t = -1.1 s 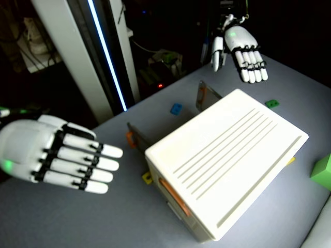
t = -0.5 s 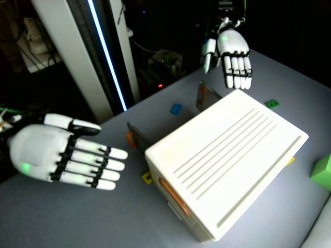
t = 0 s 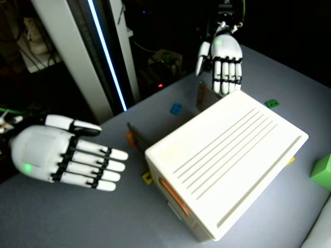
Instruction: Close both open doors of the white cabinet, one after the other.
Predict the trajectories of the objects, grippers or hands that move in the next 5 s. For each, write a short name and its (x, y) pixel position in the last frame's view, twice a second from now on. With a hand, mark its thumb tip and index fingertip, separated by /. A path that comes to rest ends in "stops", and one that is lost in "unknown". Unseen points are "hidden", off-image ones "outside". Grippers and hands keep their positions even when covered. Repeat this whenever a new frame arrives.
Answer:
translucent cabinet door with orange handle: (210, 102) (206, 105) (203, 109) hidden hidden hidden hidden hidden hidden hidden hidden
translucent cabinet door with orange handle: (142, 145) (142, 145) (142, 145) (142, 145) (142, 145) (142, 145) (152, 139) (160, 138) (166, 139) hidden hidden
left robot hand: (101, 130)/(127, 157) (101, 131)/(127, 157) (101, 131)/(128, 158) (102, 128)/(129, 155) (104, 124)/(132, 149) (105, 120)/(134, 143) (114, 115)/(144, 134) (121, 111)/(153, 127) (129, 107)/(162, 121) (133, 104)/(167, 116) (131, 104)/(165, 118)
right robot hand: (197, 75)/(217, 92) (191, 77)/(208, 95) (187, 79)/(201, 97) (185, 80)/(200, 98) (186, 79)/(200, 98) (187, 78)/(201, 98) (198, 75)/(218, 93) (205, 71)/(229, 86) (207, 70)/(232, 85) (207, 70)/(233, 84) (208, 69)/(234, 83)

